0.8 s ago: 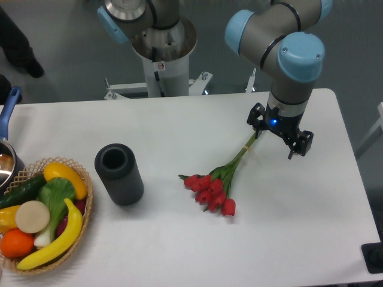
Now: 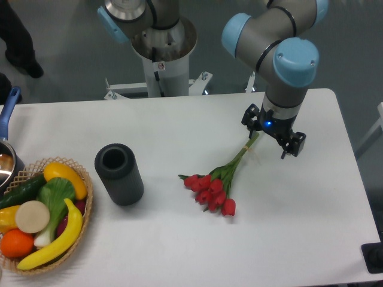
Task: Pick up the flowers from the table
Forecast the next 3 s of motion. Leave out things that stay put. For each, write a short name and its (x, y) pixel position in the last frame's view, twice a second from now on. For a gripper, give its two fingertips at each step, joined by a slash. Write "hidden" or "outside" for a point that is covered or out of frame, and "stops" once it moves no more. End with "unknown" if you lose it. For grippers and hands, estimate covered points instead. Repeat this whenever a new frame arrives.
gripper: (284, 155)/(254, 137) (263, 161)/(237, 144) (251, 166)/(226, 148) (243, 168)/(219, 150) (242, 173)/(219, 156) (233, 167)/(233, 167) (238, 166)/(238, 166)

